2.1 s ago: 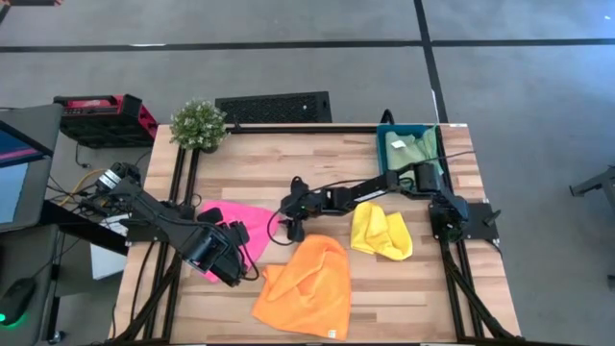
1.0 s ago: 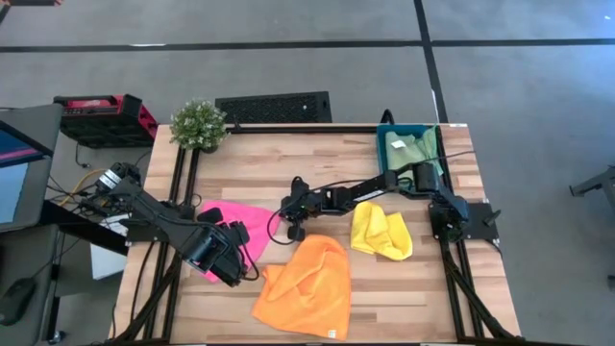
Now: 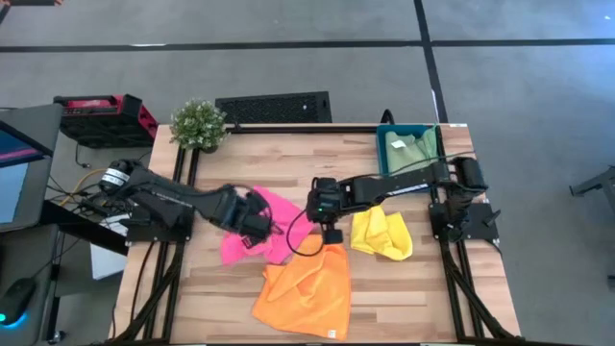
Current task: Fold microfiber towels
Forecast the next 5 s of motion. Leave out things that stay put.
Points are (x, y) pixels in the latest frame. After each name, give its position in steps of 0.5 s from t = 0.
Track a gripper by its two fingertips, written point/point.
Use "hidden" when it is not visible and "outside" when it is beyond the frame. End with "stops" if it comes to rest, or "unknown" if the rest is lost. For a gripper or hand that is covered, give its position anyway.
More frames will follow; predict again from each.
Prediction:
pink microfiber towel: (267, 229) (269, 230) (269, 230) (269, 230) (269, 230) (269, 230) (269, 229) (272, 224) (279, 212) (286, 199) (291, 171)
robot's left gripper: (244, 210)/(250, 219) (265, 193)/(266, 202) (271, 184)/(270, 192) (274, 181)/(272, 189) (274, 184)/(272, 192) (272, 183)/(270, 191) (266, 186)/(264, 194) (262, 190)/(261, 194) (259, 190)/(259, 191) (257, 169)/(257, 169) (252, 130)/(252, 130)
robot's right gripper: (317, 217)/(317, 217) (323, 221)/(323, 221) (322, 219)/(322, 219) (322, 218)/(322, 218) (322, 216)/(322, 216) (322, 216)/(322, 216) (322, 213)/(322, 213) (322, 207)/(322, 207) (331, 198)/(331, 198) (338, 175)/(338, 175) (345, 133)/(345, 133)

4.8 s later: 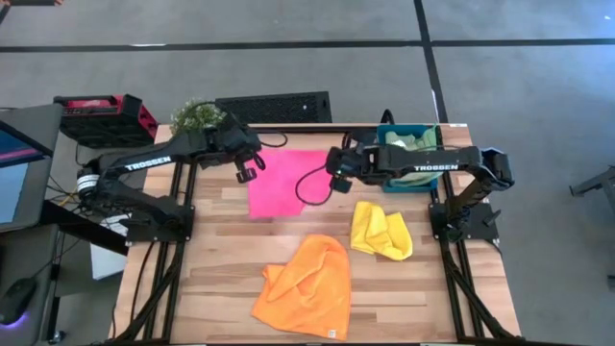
pink microfiber towel: (288, 182) (295, 156) (298, 150) (295, 175) (292, 196) (291, 195) (292, 190) stops
robot's left gripper: (250, 148)/(250, 148) (258, 118)/(258, 118) (255, 153)/(255, 153) (252, 194)/(252, 194) (246, 218)/(246, 218) (248, 206)/(248, 206) (249, 189)/(249, 189) (254, 180)/(254, 180) (254, 175)/(256, 177) (259, 185)/(260, 194) (253, 198)/(254, 207)
robot's right gripper: (341, 151)/(341, 151) (354, 119)/(354, 119) (351, 150)/(351, 149) (344, 195)/(344, 194) (336, 224)/(336, 223) (335, 206)/(335, 206) (335, 183)/(335, 183) (337, 171)/(337, 171) (336, 173)/(338, 169) (336, 177)/(340, 167) (331, 197)/(333, 187)

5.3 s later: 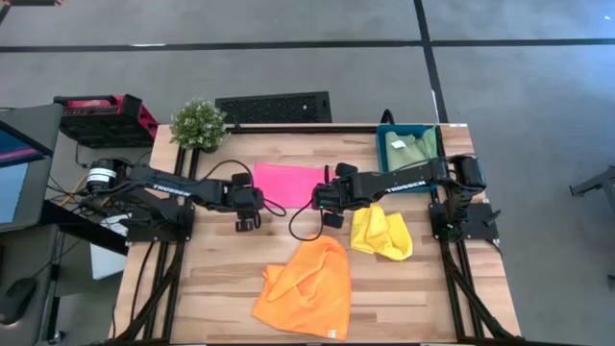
pink microfiber towel: (294, 186) (294, 186) (295, 186) (303, 186) (314, 186) stops
robot's left gripper: (254, 198)/(255, 207) (254, 198)/(254, 204) (260, 196)/(260, 196) (284, 190)/(284, 190) (315, 183)/(315, 184) (325, 186)/(325, 186) (327, 187)/(326, 190) (326, 183)/(324, 192) (299, 191)/(297, 201) (288, 189)/(286, 199) (286, 189)/(285, 199)
robot's right gripper: (330, 199)/(333, 188) (330, 199)/(333, 188) (334, 193)/(337, 183) (338, 189)/(342, 178) (344, 193)/(348, 182) (349, 193)/(353, 183) (349, 193)/(353, 183) (349, 194)/(353, 183) (339, 190)/(343, 182) (332, 178)/(339, 173) (332, 176)/(338, 172)

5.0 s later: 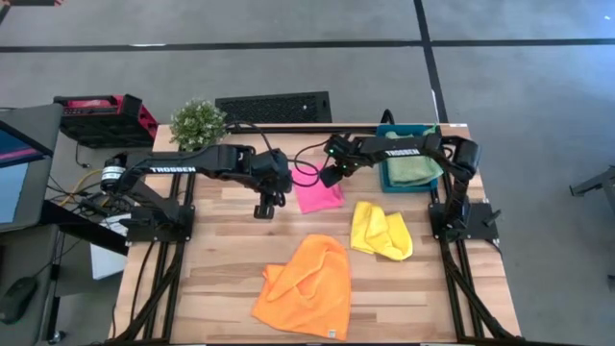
pink microfiber towel: (317, 187) (317, 187) (318, 187) (321, 185) (337, 176) (359, 168) (380, 162) (401, 157) (406, 156) stops
robot's left gripper: (286, 189)/(285, 199) (286, 189)/(284, 199) (286, 189)/(284, 199) (284, 190)/(283, 200) (284, 190)/(283, 200) (285, 190)/(283, 200) (285, 190)/(283, 200) (285, 190)/(283, 200) (285, 190)/(283, 200) (280, 196)/(279, 206) (266, 229)/(267, 238)
robot's right gripper: (332, 176)/(338, 172) (331, 176)/(337, 172) (330, 180)/(336, 177) (333, 176)/(334, 175) (347, 165)/(347, 165) (379, 151)/(379, 151) (406, 148)/(407, 148) (423, 146)/(424, 145) (419, 149)/(425, 146) (410, 153)/(422, 146) (362, 198)/(367, 186)

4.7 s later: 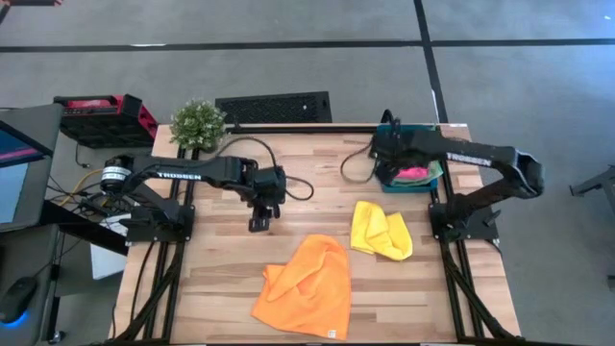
robot's left gripper: (273, 208)/(273, 217) (264, 248)/(265, 257) (270, 278)/(269, 288) (272, 284)/(272, 294) (272, 290)/(272, 300) (273, 290)/(272, 299) (273, 289)/(273, 297) (273, 292)/(273, 293) (273, 290)/(273, 295) (276, 295)/(276, 299) (270, 285)/(270, 285)
robot's right gripper: (392, 164)/(402, 155) (357, 209)/(360, 197) (353, 235)/(353, 224) (350, 256)/(347, 247) (350, 256)/(347, 247) (350, 256)/(347, 246) (350, 256)/(347, 247) (350, 256)/(347, 247) (350, 256)/(347, 247) (351, 255)/(348, 247) (343, 245)/(341, 236)

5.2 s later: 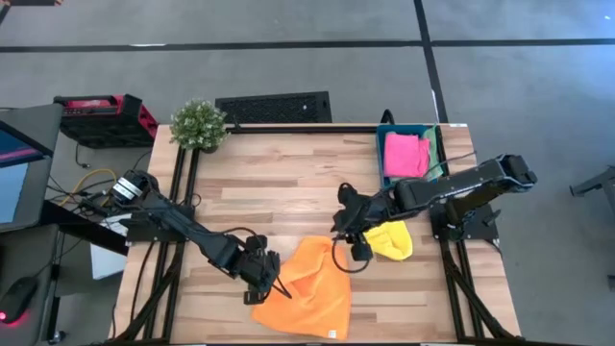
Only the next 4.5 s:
orange microfiber towel: (307, 292) (307, 291) (307, 291) (307, 291) (306, 283) (306, 247) (305, 195) (300, 164) (305, 187) (308, 204)
robot's left gripper: (269, 275)/(269, 275) (268, 268)/(268, 268) (267, 268)/(267, 268) (266, 268)/(266, 268) (257, 249)/(257, 249) (257, 206)/(257, 206) (256, 153)/(256, 153) (256, 151)/(256, 151) (261, 201)/(261, 201) (260, 240)/(260, 240)
robot's right gripper: (332, 239)/(330, 230) (309, 239)/(306, 231) (306, 241)/(303, 234) (313, 243)/(310, 237) (319, 229)/(319, 228) (325, 190)/(325, 189) (335, 139)/(335, 138) (339, 139)/(339, 139) (344, 184)/(344, 183) (346, 225)/(346, 224)

